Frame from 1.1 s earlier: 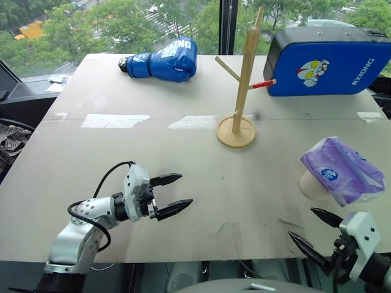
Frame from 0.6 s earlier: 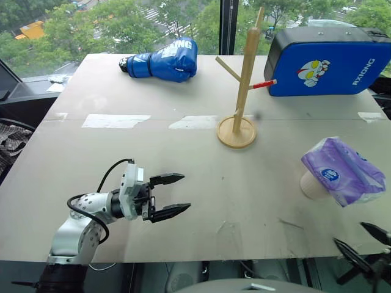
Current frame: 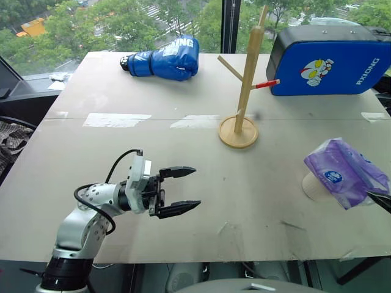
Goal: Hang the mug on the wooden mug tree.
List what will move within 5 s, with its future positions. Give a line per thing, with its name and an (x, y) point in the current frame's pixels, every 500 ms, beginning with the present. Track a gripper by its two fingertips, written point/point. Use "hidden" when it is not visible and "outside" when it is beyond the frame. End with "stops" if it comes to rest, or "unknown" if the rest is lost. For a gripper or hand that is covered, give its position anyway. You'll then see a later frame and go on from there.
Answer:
purple tissue pack: (346, 173) (348, 174) (347, 167) (389, 119) (380, 165) (377, 164) (374, 162) (374, 162) (374, 162) (370, 161) hidden
pale pink mug: (330, 179) (330, 179) (330, 179) (330, 179) (330, 179) (328, 178) (323, 176) (311, 170) (301, 148) (279, 96) (252, 101)
left gripper: (197, 170)/(201, 201) (200, 166)/(206, 198) (200, 165)/(208, 196) (203, 156)/(210, 191) (209, 147)/(217, 183) (209, 147)/(217, 182) (208, 145)/(216, 179) (203, 144)/(212, 177) (195, 144)/(205, 175) (185, 144)/(197, 170) (170, 141)/(186, 166)
right gripper: (390, 169)/(366, 192) (359, 165)/(334, 192) (348, 168)/(338, 178) outside (390, 157)/(385, 162) outside (345, 153)/(333, 166) (319, 149)/(315, 155) (303, 138)/(301, 142) (282, 84)/(280, 89) (260, 84)/(257, 91)

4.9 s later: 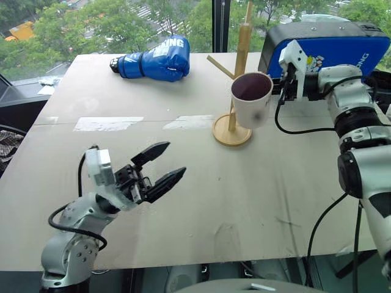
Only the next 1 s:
left gripper: (170, 142)/(186, 167) (168, 137)/(187, 161) (178, 153)/(194, 173)
right gripper: (254, 84)/(252, 89) (285, 84)/(278, 100) (335, 148)/(313, 164)

